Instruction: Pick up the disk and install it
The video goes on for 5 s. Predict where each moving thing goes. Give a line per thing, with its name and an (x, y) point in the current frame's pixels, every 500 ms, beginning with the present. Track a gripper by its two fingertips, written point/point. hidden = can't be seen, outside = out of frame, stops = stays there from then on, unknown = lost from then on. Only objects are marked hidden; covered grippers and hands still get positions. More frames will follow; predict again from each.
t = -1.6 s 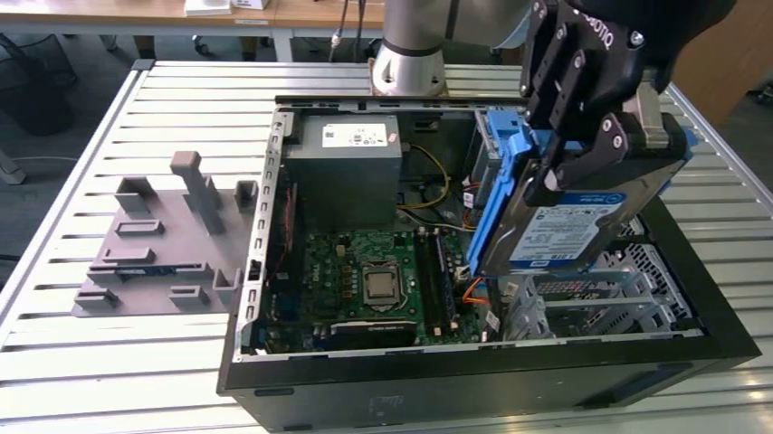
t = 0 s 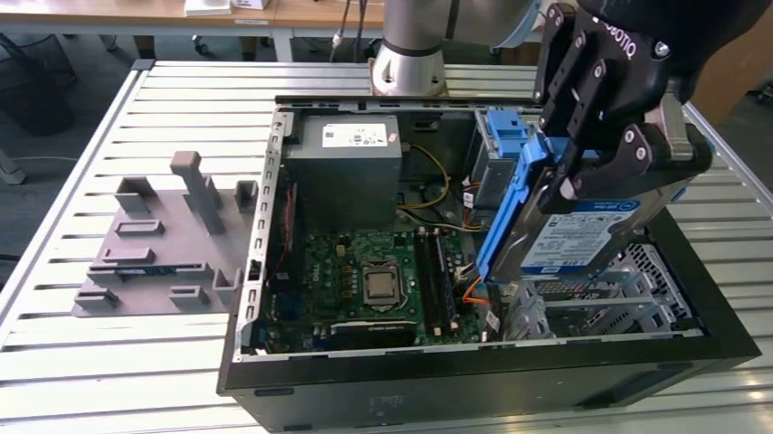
hard drive in blue caddy: (588, 211) (596, 213) (604, 216) (611, 218) (619, 220) (625, 222) (630, 223) (635, 224) (638, 225) stops
black two-finger gripper: (557, 211)/(550, 189) (567, 214)/(559, 192) (577, 216)/(569, 194) (587, 219)/(578, 197) (597, 221)/(588, 200) (604, 222)/(594, 201) (611, 223)/(600, 201) (617, 224)/(606, 202) (622, 225)/(611, 203) (626, 226)/(615, 204) (629, 228)/(618, 206)

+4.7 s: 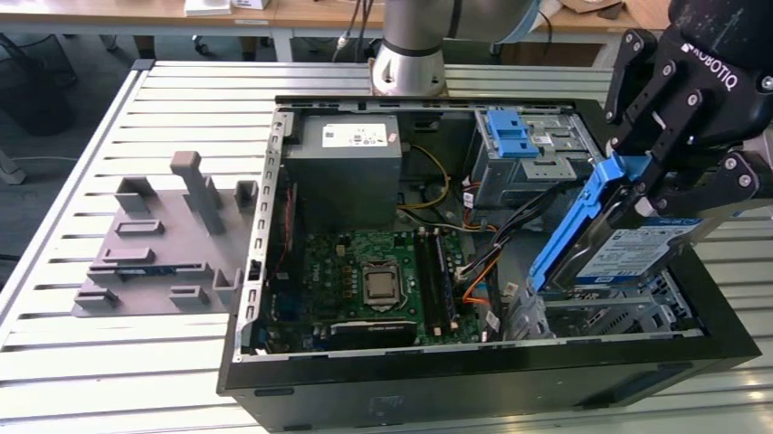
hard drive in blue caddy: (641, 227) (642, 229) (644, 230) (645, 232) (646, 234) (646, 236) (646, 237) (646, 238) stops
black two-finger gripper: (628, 227)/(617, 205) (629, 229)/(618, 207) (630, 230)/(619, 209) (631, 232)/(620, 211) (632, 234)/(622, 213) (633, 236)/(622, 214) (632, 237)/(621, 215) (632, 237)/(621, 216) (630, 239)/(619, 217) stops

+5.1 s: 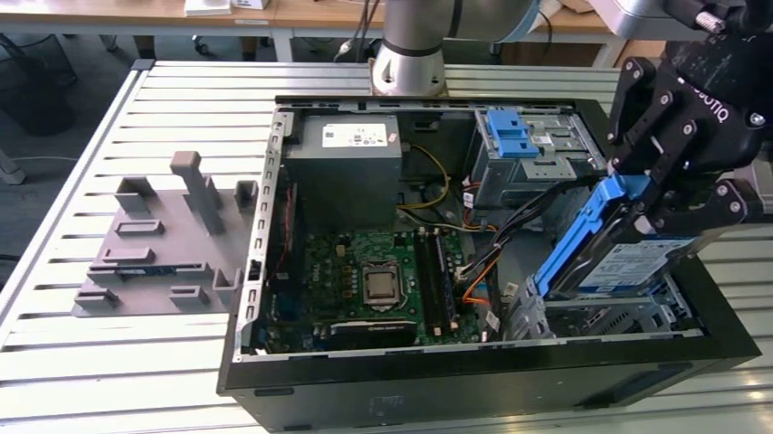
hard drive in blue caddy: (643, 244) (641, 246) (639, 248) (638, 250) (636, 251) (634, 253) (633, 256) (631, 257) (630, 259) stops
black two-finger gripper: (627, 244)/(616, 222) (625, 246)/(614, 224) (623, 248)/(612, 226) (621, 250)/(610, 228) (619, 251)/(608, 230) (618, 253)/(607, 232) (616, 256)/(605, 235) (614, 257)/(604, 237) (612, 259)/(602, 239) stops

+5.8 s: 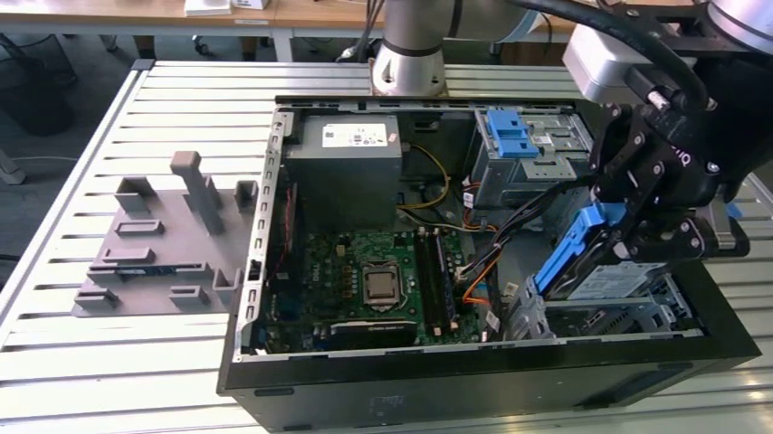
hard drive in blue caddy: (624, 265) (623, 267) (622, 269) (620, 271) (619, 273) (617, 275) (616, 276) (615, 278) stops
black two-finger gripper: (606, 265)/(597, 246) (604, 267)/(595, 248) (602, 269)/(593, 250) (601, 271)/(591, 252) (599, 272)/(590, 254) (597, 274)/(588, 255) (595, 275)/(587, 257) (594, 277)/(585, 259) (592, 279)/(584, 261) stops

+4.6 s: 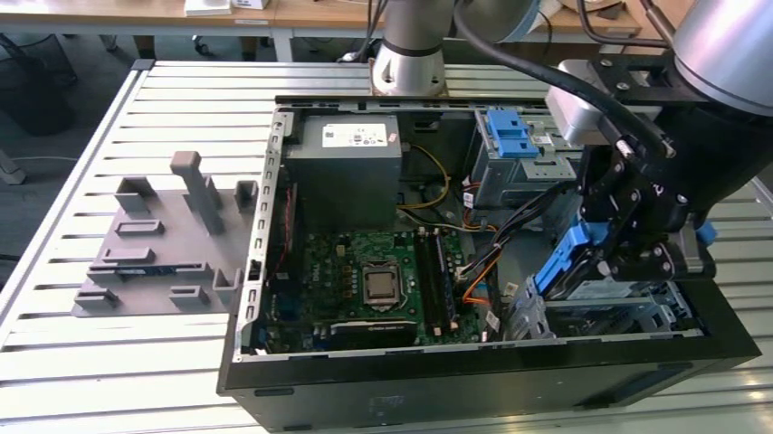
hard drive in blue caddy: (612, 281) (611, 283) (609, 285) (608, 287) (606, 288) (605, 289) (604, 291) (603, 292) (603, 292) (603, 293) (595, 302)
black two-finger gripper: (591, 281)/(582, 263) (589, 283)/(580, 265) (587, 284)/(579, 266) (586, 286)/(577, 268) (584, 288)/(575, 270) (582, 289)/(574, 271) stops

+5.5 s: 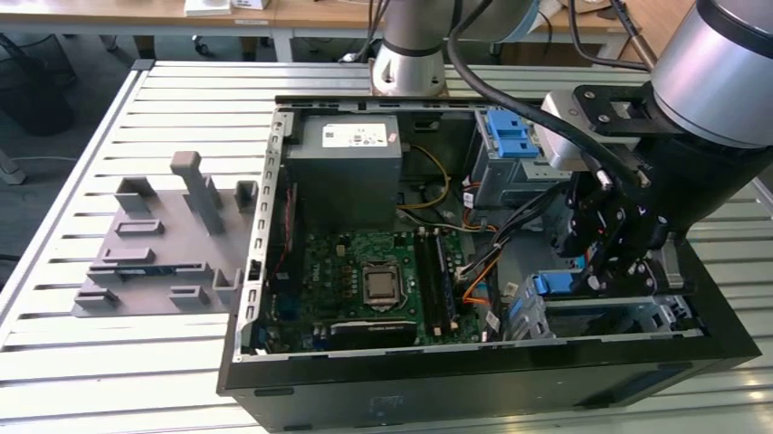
black two-finger gripper: (582, 295)/(563, 251) (578, 285)/(568, 264) (575, 278)/(571, 271) (575, 278)/(571, 271) (577, 278)/(574, 271) (583, 278)/(580, 271) (589, 278)/(586, 270) (595, 277)/(592, 270) (601, 275)/(598, 268) (607, 272)/(603, 265) (613, 269)/(609, 262)

